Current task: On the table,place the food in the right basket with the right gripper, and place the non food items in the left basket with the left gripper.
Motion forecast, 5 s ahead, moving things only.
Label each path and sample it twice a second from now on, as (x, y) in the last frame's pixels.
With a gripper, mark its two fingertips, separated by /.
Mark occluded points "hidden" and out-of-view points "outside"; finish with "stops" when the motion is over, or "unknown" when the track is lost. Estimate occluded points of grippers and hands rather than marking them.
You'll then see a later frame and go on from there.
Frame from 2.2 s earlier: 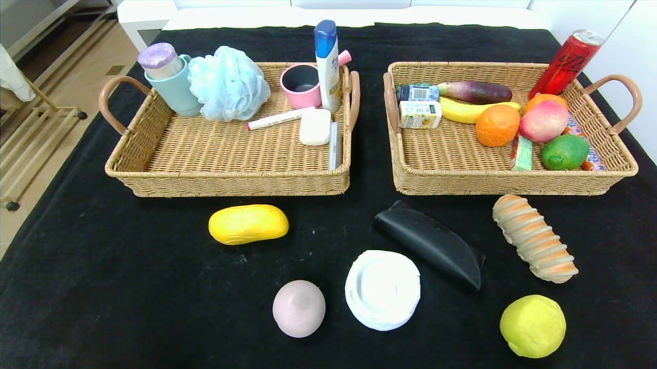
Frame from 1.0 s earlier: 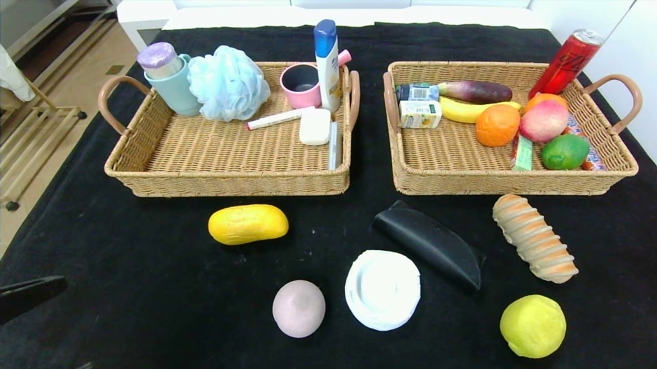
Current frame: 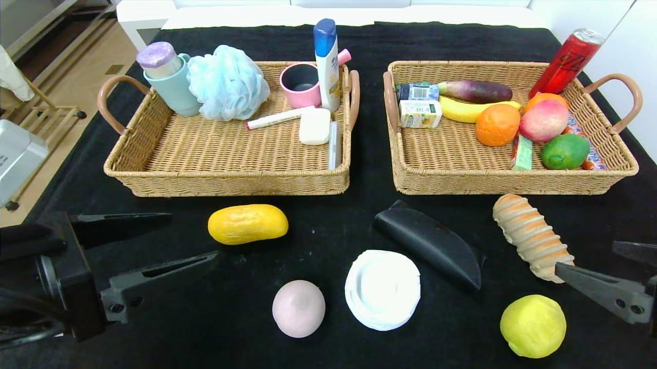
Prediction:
striped bread roll: (535, 238) (535, 238) (535, 238) (535, 238) (535, 238) (536, 238) (536, 238) (539, 237) (561, 211) (533, 132) (482, 93)
robot's right gripper: (561, 268)/(617, 248) (576, 271)/(643, 253) (534, 237)/(598, 225) (511, 230)/(568, 221) (505, 232)/(561, 223) (515, 231)/(548, 227) (527, 231)/(536, 230) (526, 228)/(535, 226) (553, 202)/(563, 200) (522, 125)/(532, 124) (473, 83)/(481, 83)

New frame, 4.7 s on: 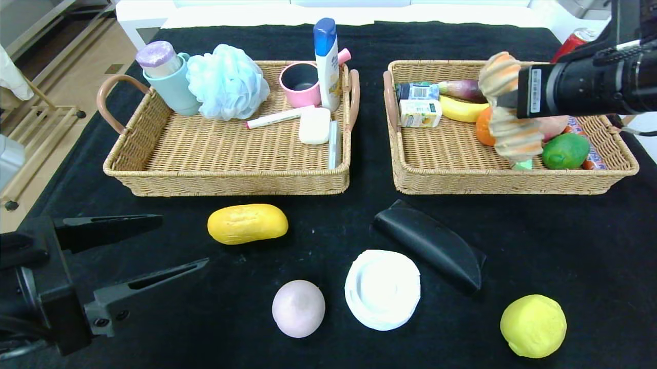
striped bread roll: (510, 108) (469, 88) (459, 94) (456, 99) (468, 103) (465, 119) (448, 137) (437, 144) stops
robot's right gripper: (501, 99)/(510, 99) (462, 83)/(470, 83) (449, 90)/(457, 90) (436, 94)/(470, 94) (433, 98)/(478, 97) (434, 107)/(485, 104) (445, 117)/(498, 112) (500, 177)/(568, 185) (527, 259)/(604, 277) (513, 293)/(586, 312) (502, 302)/(572, 322)

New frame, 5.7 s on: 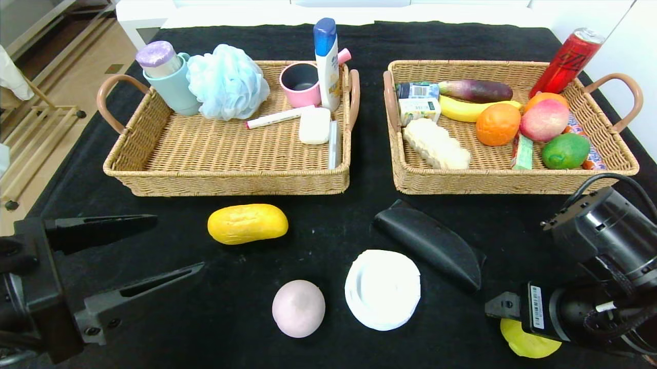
yellow-green round fruit: (533, 326) (532, 327) (532, 325) (536, 268) (529, 174) (494, 128) (481, 120) (476, 133) (489, 141) (493, 151) (493, 154)
robot's right gripper: (493, 310)/(560, 328) (504, 313)/(550, 326) (503, 314)/(548, 327) (511, 270)/(556, 283) (502, 150)/(543, 165) (471, 113)/(507, 125) (463, 108)/(496, 120) (458, 110)/(500, 124) (459, 103)/(509, 118) (461, 133)/(520, 140) (447, 199)/(499, 182)

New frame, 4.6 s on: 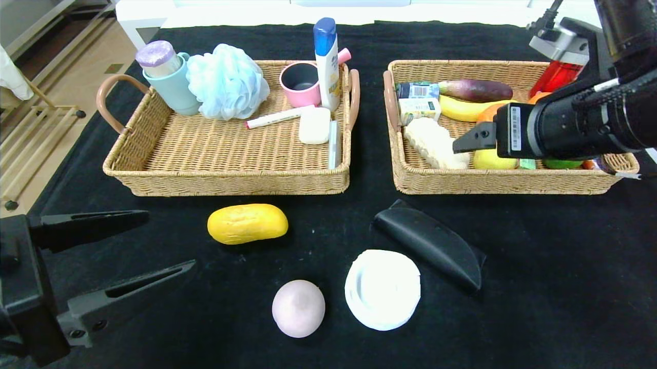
robot's left gripper: (146, 218)/(187, 268) (143, 217)/(186, 264) (135, 221)/(191, 260) (136, 234)/(191, 283) (168, 209)/(212, 265) (192, 202)/(231, 252) (205, 198)/(244, 245) (214, 200)/(251, 245) (218, 202)/(256, 246) (220, 204)/(258, 248) (223, 208)/(260, 251)
robot's right gripper: (458, 147)/(517, 150) (445, 217)/(494, 194) (485, 307)/(511, 243) (526, 343)/(540, 263) (538, 341)/(549, 260) (547, 331)/(555, 253) stops

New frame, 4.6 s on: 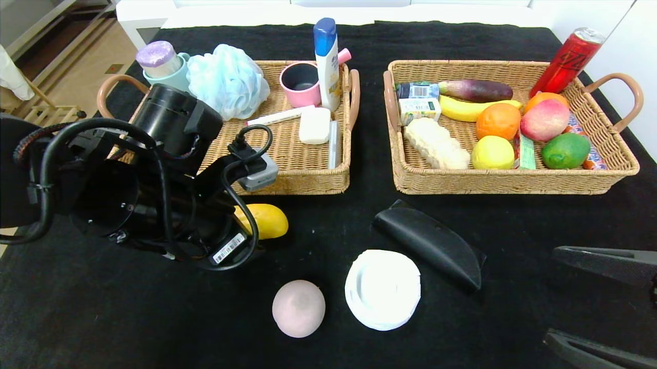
oblong yellow mango: (247, 223) (249, 222) (251, 221) (252, 220) (254, 219) (246, 180) (239, 141) (234, 105) (267, 107) (300, 109) (348, 105)
robot's left gripper: (221, 205)/(258, 248) (223, 208)/(260, 251) (233, 217)/(254, 241) (235, 220)/(253, 243) (231, 214)/(252, 237) (209, 190)/(237, 209) (202, 142)/(234, 155) (216, 106)/(246, 113) (227, 109)/(255, 112) (265, 109)/(294, 113) (328, 116)/(359, 122)
robot's right gripper: (552, 332)/(559, 253) (550, 331)/(558, 253) (547, 332)/(556, 255) (546, 333)/(555, 256) (547, 333)/(555, 255) (549, 332)/(556, 255) (550, 332)/(557, 254) (551, 330)/(558, 253) (551, 330)/(559, 253) (555, 322)/(562, 248) (568, 312)/(574, 239)

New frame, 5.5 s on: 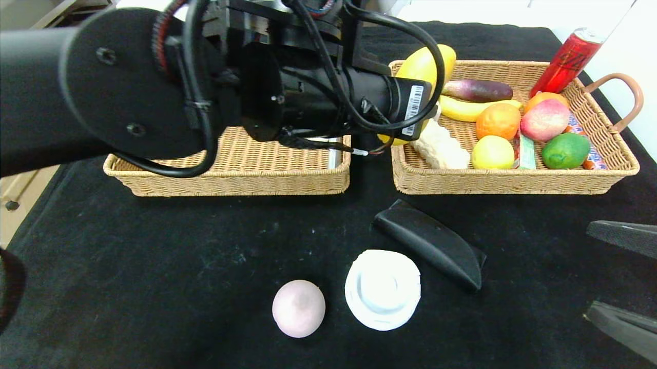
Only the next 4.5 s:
oblong yellow mango: (417, 94) (443, 92) (440, 96) (435, 103) (421, 131) stops
robot's left gripper: (392, 102)/(426, 108) (420, 101)/(452, 109) (418, 97)/(447, 107) (419, 104)/(446, 115) (412, 100)/(456, 117) (414, 96)/(469, 116) (404, 121)/(467, 146) (357, 147)/(425, 180) (322, 184)/(388, 222) (295, 230)/(362, 269)
robot's right gripper: (594, 305)/(594, 228) (599, 307)/(598, 228) (624, 319)/(612, 230) (625, 323)/(613, 232) (625, 323)/(612, 232) (626, 323)/(613, 232) (634, 322)/(619, 229) (621, 325)/(610, 234) (607, 326)/(600, 238) (600, 326)/(595, 240)

